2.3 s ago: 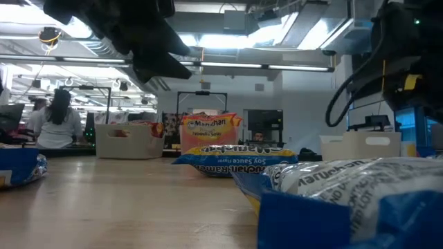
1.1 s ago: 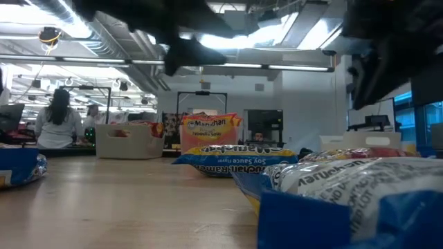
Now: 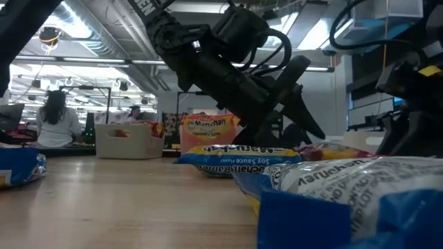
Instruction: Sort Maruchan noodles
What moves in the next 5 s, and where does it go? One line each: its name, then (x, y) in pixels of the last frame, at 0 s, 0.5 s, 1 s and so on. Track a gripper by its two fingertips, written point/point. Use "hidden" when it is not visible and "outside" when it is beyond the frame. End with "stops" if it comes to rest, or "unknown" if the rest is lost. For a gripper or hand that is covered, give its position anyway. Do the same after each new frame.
red and yellow noodle packet: (334, 158) (327, 157) (326, 155) (326, 152) (326, 150) (326, 144) (311, 109) (242, 62) (164, 62) (138, 85) (136, 113)
left gripper: (325, 138)/(294, 158) (321, 142)/(297, 159) (324, 140)/(298, 157) (327, 136)/(302, 151) (324, 135)/(306, 145) (322, 127)/(312, 132) (308, 88)/(301, 91) (241, 44)/(235, 46) (168, 49)/(163, 49) (143, 81)/(139, 79) (142, 110)/(139, 108)
right gripper: (383, 164)/(372, 158) (373, 164)/(366, 159) (367, 164)/(361, 159) (366, 163)/(361, 158) (367, 162)/(362, 156) (366, 147)/(362, 142) (367, 140)/(363, 136) (366, 140)/(363, 136) (360, 134)/(355, 130) (353, 130)/(349, 126) (352, 129)/(348, 126)

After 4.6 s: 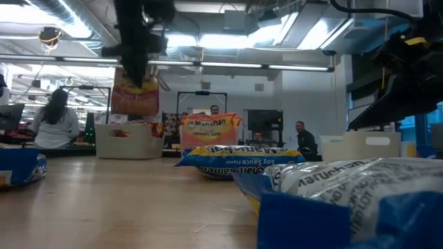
red and yellow noodle packet: (136, 91) (136, 118) (133, 132) (132, 138) stops
red and yellow noodle packet: hidden hidden hidden hidden hidden hidden hidden hidden hidden (368, 155) (339, 156)
left gripper: (140, 88)/(137, 86) (143, 116)/(140, 113) (142, 128)/(139, 126) (142, 130)/(139, 126) (146, 107)/(152, 101) (159, 53)/(186, 53) (203, 68)/(199, 55) (199, 64)/(201, 47) (199, 61)/(201, 45) (219, 56)/(218, 54) (277, 80)/(265, 100)
right gripper: (352, 129)/(348, 126) (352, 129)/(348, 126) (352, 129)/(348, 126) (352, 129)/(348, 126) (352, 129)/(348, 126) (361, 128)/(357, 124) (424, 111)/(417, 104) outside outside (388, 141)/(379, 134) (355, 129)/(350, 123)

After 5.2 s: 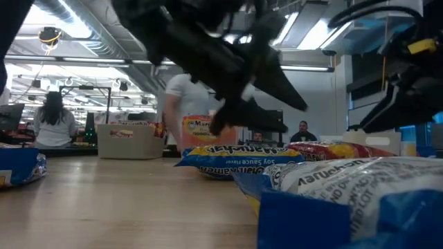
red and yellow noodle packet: (339, 156) (339, 156) (331, 154) (321, 154) (313, 141) (296, 110) (279, 79) (219, 77) (148, 82) (130, 112) (127, 130)
blue soy sauce noodle packet: (242, 163) (247, 152) (248, 155) (244, 159) stops
left gripper: (307, 109)/(287, 130) (314, 135)/(286, 153) (315, 138)/(290, 156) (311, 138)/(296, 151) (304, 127)/(294, 135) (289, 96)/(281, 101) (274, 64)/(267, 68) (217, 66)/(212, 67) (150, 77)/(147, 75) (131, 106)/(129, 103) (126, 126)/(126, 123)
right gripper: (366, 133)/(360, 127) (362, 146)/(357, 140) (363, 156)/(357, 150) (352, 159)/(346, 153) (354, 151)/(349, 145) (362, 132)/(357, 126) (369, 112)/(365, 107) (367, 108)/(363, 103) (362, 108)/(359, 102) stops

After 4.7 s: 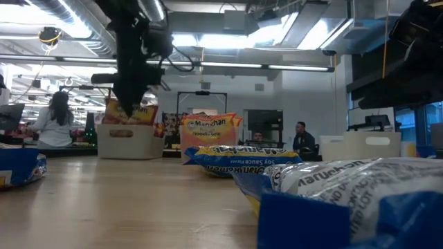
red and yellow noodle packet: (129, 122) (125, 135) stops
blue soy sauce noodle packet: (243, 161) (243, 161) (243, 161) (243, 161) (243, 161) (243, 161) (243, 161) (263, 163) (268, 163) stops
left gripper: (130, 118)/(128, 115) (124, 132)/(125, 129) (137, 98)/(146, 94) (151, 64)/(166, 60) (180, 65)/(189, 59) (198, 109)/(204, 102) (200, 158)/(211, 153) (213, 164)/(221, 158) (238, 158)/(245, 152) (241, 161)/(247, 154) (242, 166)/(247, 158)
right gripper: (361, 108)/(358, 102) (361, 108)/(358, 102) (358, 105)/(355, 99) (355, 102)/(352, 96) (342, 104)/(339, 99) (320, 130)/(316, 124) (296, 163)/(292, 155) (295, 152)/(293, 145) (317, 120)/(321, 138) (302, 128)/(322, 145) (279, 141)/(319, 154)

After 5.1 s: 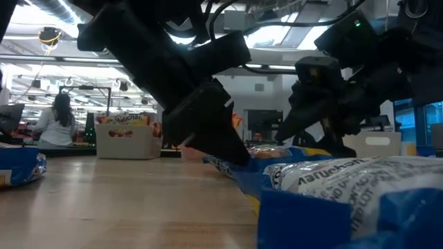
blue soy sauce noodle packet: (269, 163) (269, 162) (269, 160) (289, 120) (308, 81) (323, 69) (328, 101) (334, 132) (316, 132) (306, 135) (307, 140)
white plastic basket: (361, 149) (361, 149) (361, 149) (361, 149) (361, 149) (358, 149) (353, 149) (347, 149) (328, 148) (317, 147) (318, 147)
left gripper: (245, 166)/(251, 160) (252, 171)/(258, 165) (251, 173)/(256, 167) (237, 148)/(243, 142) (224, 123)/(229, 118) (214, 109)/(220, 103) (212, 111)/(218, 104) (209, 112)/(215, 104) stops
right gripper: (276, 139)/(320, 154) (269, 143)/(314, 156) (271, 146)/(289, 156) (291, 110)/(304, 117) (311, 75)/(319, 77) (325, 66)/(330, 66) (330, 96)/(335, 96) (336, 127)/(339, 127) (318, 127)/(322, 127) (309, 132)/(314, 131) (313, 139)/(318, 137)

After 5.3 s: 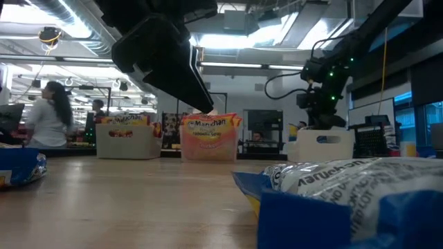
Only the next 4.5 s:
blue soy sauce noodle packet: (353, 205) (353, 205) (353, 205) (353, 205) (353, 205) (353, 202) (354, 197) (361, 191) (373, 121) (364, 57)
left gripper: (208, 113)/(213, 106) (212, 110)/(218, 103) (217, 106)/(222, 100) (219, 92)/(225, 85) (246, 114)/(253, 94) (267, 154)/(278, 126) (273, 182)/(287, 153) (269, 178)/(284, 150) (254, 110)/(264, 85) (253, 49)/(257, 30)
right gripper: (315, 140)/(320, 137) (304, 117)/(309, 115) (292, 95)/(298, 93) (305, 65)/(298, 57) outside outside (437, 173)/(442, 178) outside outside outside

